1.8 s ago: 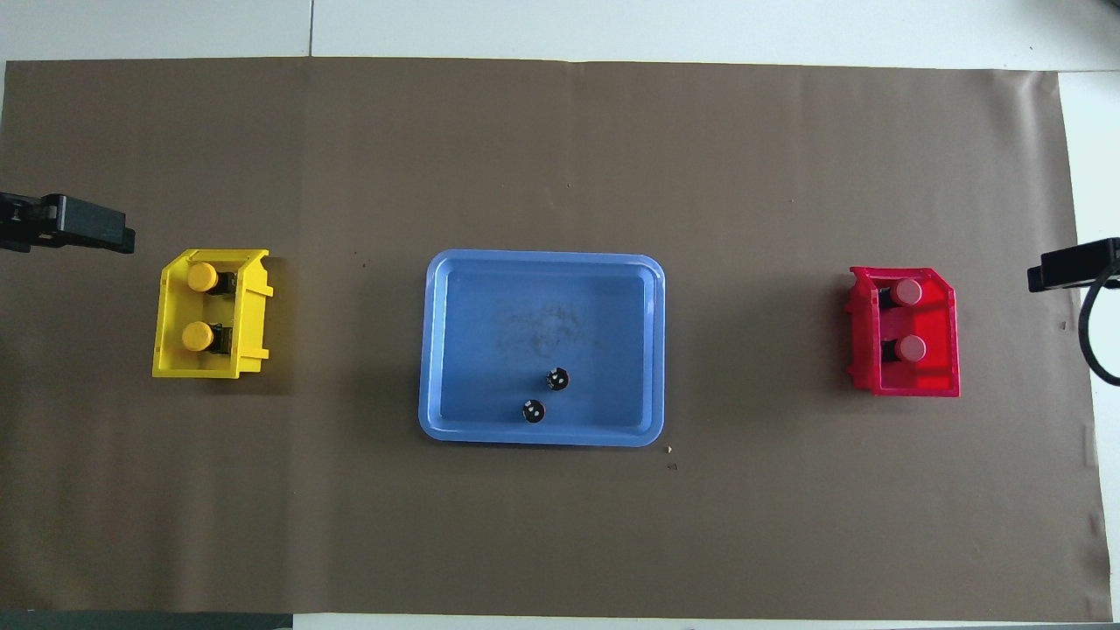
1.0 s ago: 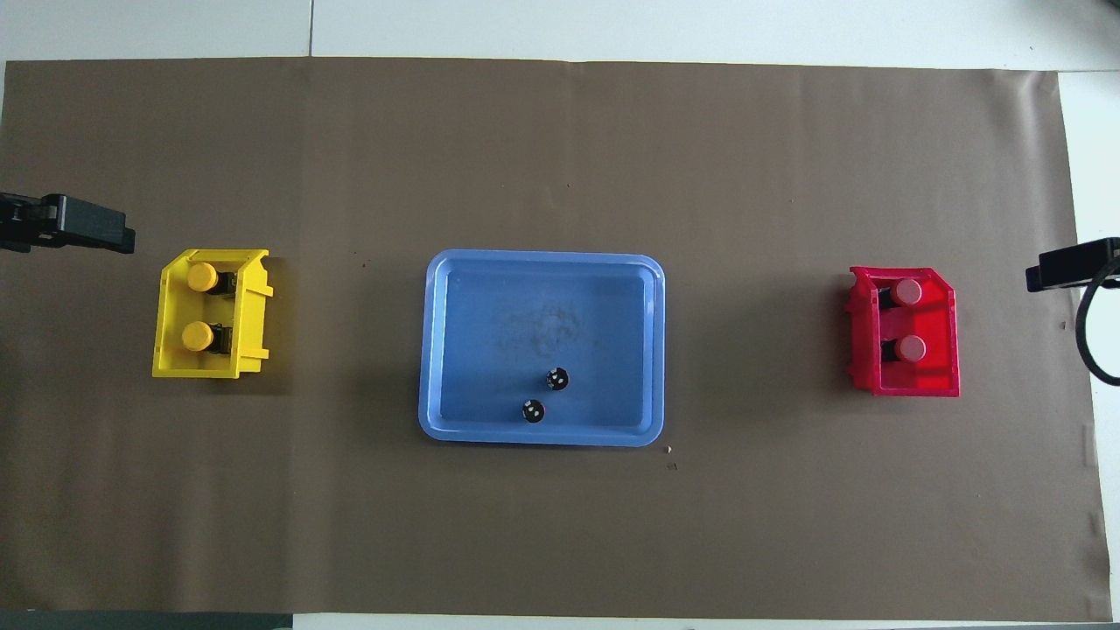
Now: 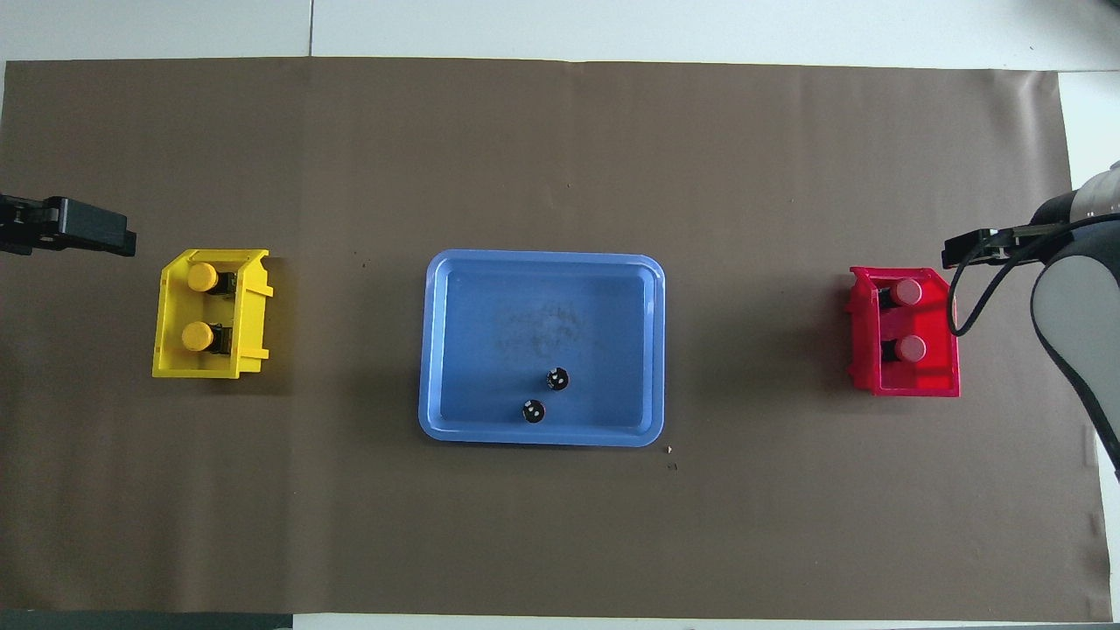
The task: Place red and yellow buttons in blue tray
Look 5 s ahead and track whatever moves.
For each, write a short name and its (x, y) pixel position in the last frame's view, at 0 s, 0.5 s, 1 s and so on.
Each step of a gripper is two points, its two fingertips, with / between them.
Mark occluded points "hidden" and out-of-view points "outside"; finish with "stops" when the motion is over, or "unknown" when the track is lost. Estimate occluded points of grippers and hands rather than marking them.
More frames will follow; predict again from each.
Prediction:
red push button: (901, 294) (901, 294) (901, 294) (901, 294) (901, 294) (901, 294) (901, 294) (912, 291) (836, 279) (698, 263) hidden
robot's left gripper: (123, 243)/(25, 242) (129, 254)/(32, 254) (125, 264)/(29, 264) (120, 269)/(24, 270) (120, 270)/(24, 272) (120, 271)/(24, 273) (120, 271)/(24, 273) (121, 272)/(25, 274) (111, 273)/(15, 277) (161, 271)/(93, 277) (192, 270)/(142, 276)
robot's right gripper: (1020, 255)/(951, 259) (974, 257)/(916, 259) (953, 268)/(901, 269) (936, 280)/(888, 282) (932, 284)/(887, 286) (931, 283)/(889, 285) (925, 286)/(887, 288) (924, 284)/(896, 286) (970, 250)/(936, 253) (708, 264)/(674, 260) (595, 309)/(566, 305)

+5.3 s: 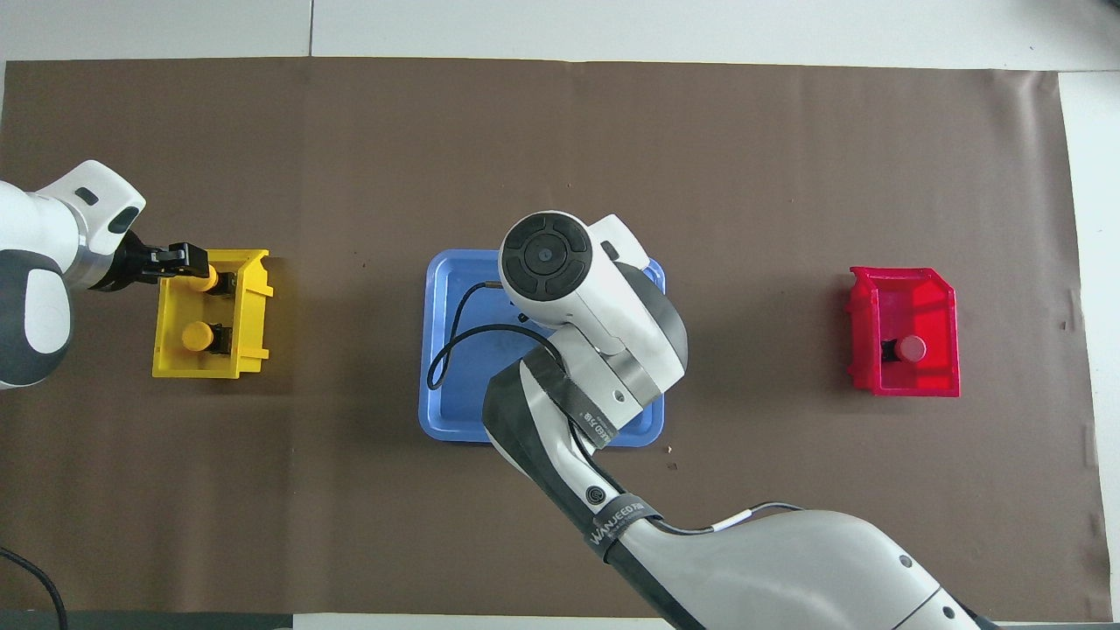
red push button: (905, 350) (905, 350) (905, 350) (905, 350) (905, 350) (905, 350) (905, 350) (905, 350) (905, 350) (905, 348) (913, 323)
yellow push button: (210, 278) (210, 278) (210, 278) (194, 263) (343, 272) (499, 299) hidden (507, 313) stops
robot's left gripper: (200, 268)/(151, 274) (214, 267)/(166, 272) (221, 278)/(179, 283) (195, 260)/(165, 263) (349, 258)/(319, 265) (497, 303)/(470, 313) (516, 308)/(486, 318) (497, 286)/(432, 304) (246, 246)/(162, 247) (121, 271)/(35, 266) (179, 301)/(126, 301)
robot's right gripper: (588, 312)/(560, 308) (586, 309)/(556, 305) (694, 250)/(621, 240) (911, 256)/(839, 253) (951, 294)/(891, 294) (954, 322)/(903, 327) (945, 335)/(895, 340) (946, 342)/(896, 346) (940, 342)/(892, 347) (922, 347)/(891, 350) (956, 327)/(926, 330)

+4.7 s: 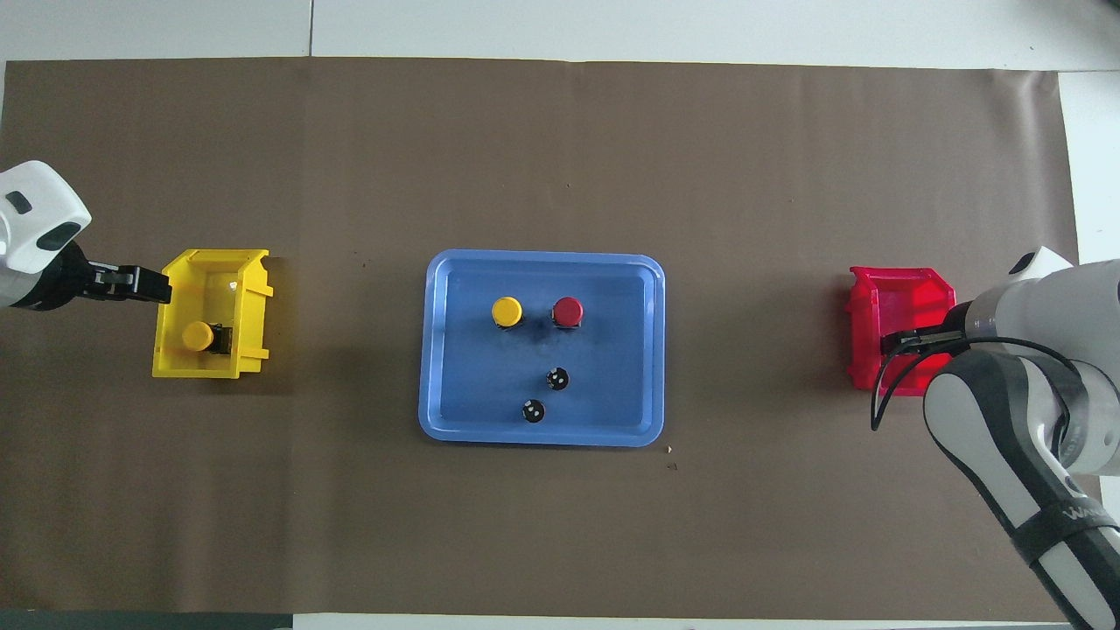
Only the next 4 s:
red push button: (905, 347) (919, 303) hidden hidden hidden hidden (625, 311) stops
yellow push button: (207, 338) (207, 338) (207, 338) (204, 330) (227, 276) (351, 293) (451, 318) stops
robot's left gripper: (159, 290)/(88, 287) (201, 312)/(151, 313) (216, 333)/(167, 334) (213, 334)/(184, 334) (193, 260)/(161, 261) (412, 291)/(382, 295) (457, 315)/(430, 318) (471, 308)/(431, 313) (413, 277)/(339, 280)
robot's right gripper: (924, 342)/(895, 345) (971, 302)/(938, 307) (706, 277)/(674, 275) (640, 298)/(612, 297) (642, 311)/(614, 311) (716, 263)/(645, 254) (969, 236)/(879, 215) outside/(1075, 259) outside/(1118, 273)

